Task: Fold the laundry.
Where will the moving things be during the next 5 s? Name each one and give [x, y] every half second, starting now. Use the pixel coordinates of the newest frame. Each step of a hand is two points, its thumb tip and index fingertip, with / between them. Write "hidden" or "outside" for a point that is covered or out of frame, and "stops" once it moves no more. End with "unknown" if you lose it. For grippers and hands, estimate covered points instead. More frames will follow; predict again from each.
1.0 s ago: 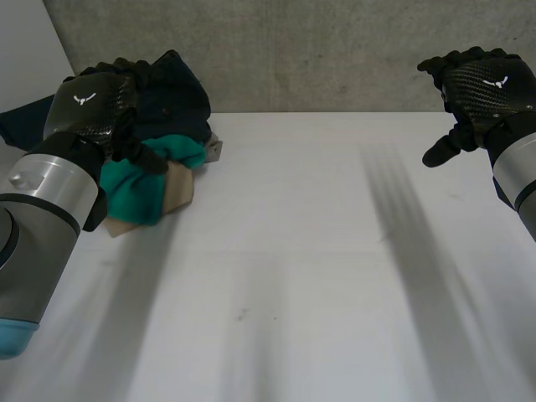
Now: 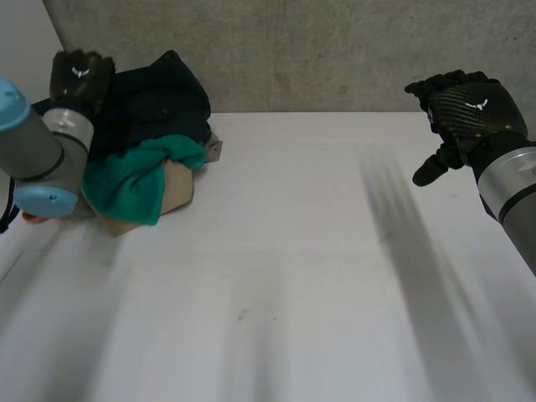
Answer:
dark navy shorts: [124, 115] [128, 112] [132, 109] [199, 152] [266, 195] [270, 201] [300, 188] [308, 214] [312, 232] [324, 256] [316, 163]
left robot hand: [113, 113]/[111, 67] [118, 111]/[114, 77] [122, 109]/[117, 88] [148, 146]/[154, 102] [174, 183]/[190, 117] [159, 232]/[184, 164] [218, 250]/[229, 176] [203, 262]/[211, 182] [242, 295]/[247, 246] [233, 280]/[239, 250] [207, 122]/[213, 96]
right robot hand: [417, 181]/[407, 89] [420, 175]/[410, 83] [424, 170]/[414, 77] [393, 201]/[380, 114] [362, 232]/[346, 152] [289, 245]/[280, 219] [325, 147]/[307, 117] [352, 163]/[337, 132] [351, 172]/[336, 143] [394, 229]/[381, 203] [421, 146]/[409, 119]

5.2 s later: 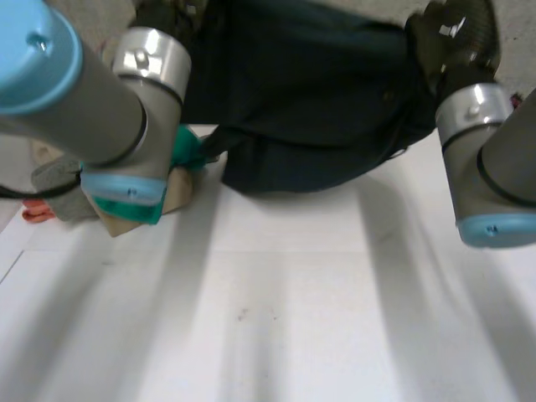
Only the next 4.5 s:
dark navy shorts: [306, 94] [317, 216] [318, 219] [325, 165] [331, 112] [334, 112] [330, 194] [330, 235] [332, 250] [333, 265]
left robot hand: [201, 29]/[205, 4] [243, 250]/[253, 219] [240, 263]/[253, 230] [228, 163]/[238, 142] [216, 64]/[223, 53] [218, 61]/[223, 51] [240, 204]/[245, 177] [249, 258]/[255, 225] [249, 253]/[257, 221] [250, 248]/[258, 217]
right robot hand: [420, 67]/[409, 38] [425, 268]/[405, 211] [434, 289]/[402, 234] [453, 197]/[429, 149] [472, 105]/[457, 64] [474, 96]/[460, 56] [448, 209]/[427, 165] [436, 255]/[415, 214] [434, 255]/[416, 222] [432, 255]/[418, 231]

